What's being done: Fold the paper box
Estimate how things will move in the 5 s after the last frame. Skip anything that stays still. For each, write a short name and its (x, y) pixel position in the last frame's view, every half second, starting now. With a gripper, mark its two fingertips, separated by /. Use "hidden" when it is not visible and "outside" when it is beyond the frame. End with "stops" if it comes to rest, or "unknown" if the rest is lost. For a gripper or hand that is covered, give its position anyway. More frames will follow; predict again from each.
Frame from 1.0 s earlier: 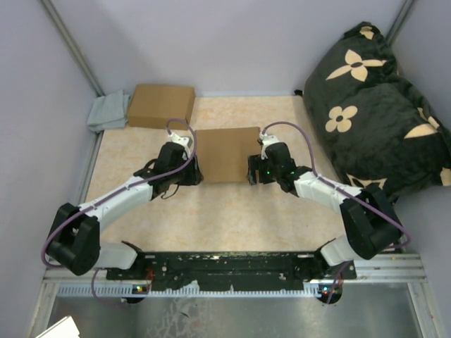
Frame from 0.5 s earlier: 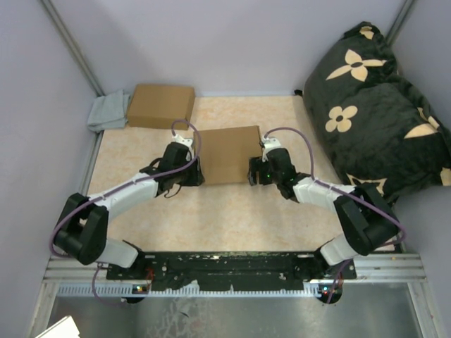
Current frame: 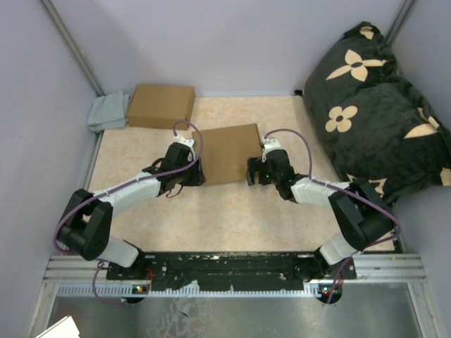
brown cardboard box: (228, 154) (228, 154) (228, 154) (228, 154) (229, 154) (229, 157) (229, 167) (230, 178) (227, 183) (223, 185) (219, 185)
robot's left gripper: (198, 180)/(205, 180) (197, 179)/(205, 179) (197, 180)/(204, 180) (192, 181)/(198, 181) (208, 181)/(208, 181) (211, 188)/(211, 188) (213, 195)/(213, 195) (210, 199)/(212, 199) (219, 208)/(221, 209) (238, 219)/(239, 219) (248, 208)/(248, 208)
robot's right gripper: (247, 175)/(266, 171) (249, 173)/(269, 170) (252, 179)/(265, 177) (252, 159)/(265, 156) (232, 99)/(232, 99) (226, 126)/(226, 126) (225, 152)/(226, 152) (229, 154)/(230, 153) (262, 155)/(264, 155) (259, 168)/(261, 168) (245, 157)/(247, 157)

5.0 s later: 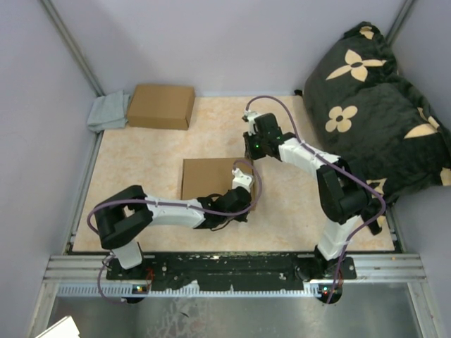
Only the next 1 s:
robot's left gripper: (247, 208)/(248, 208) (248, 196)/(253, 198) (228, 177)/(250, 183)
robot's right gripper: (245, 157)/(247, 157) (246, 161)/(249, 160) (262, 145)/(287, 143)

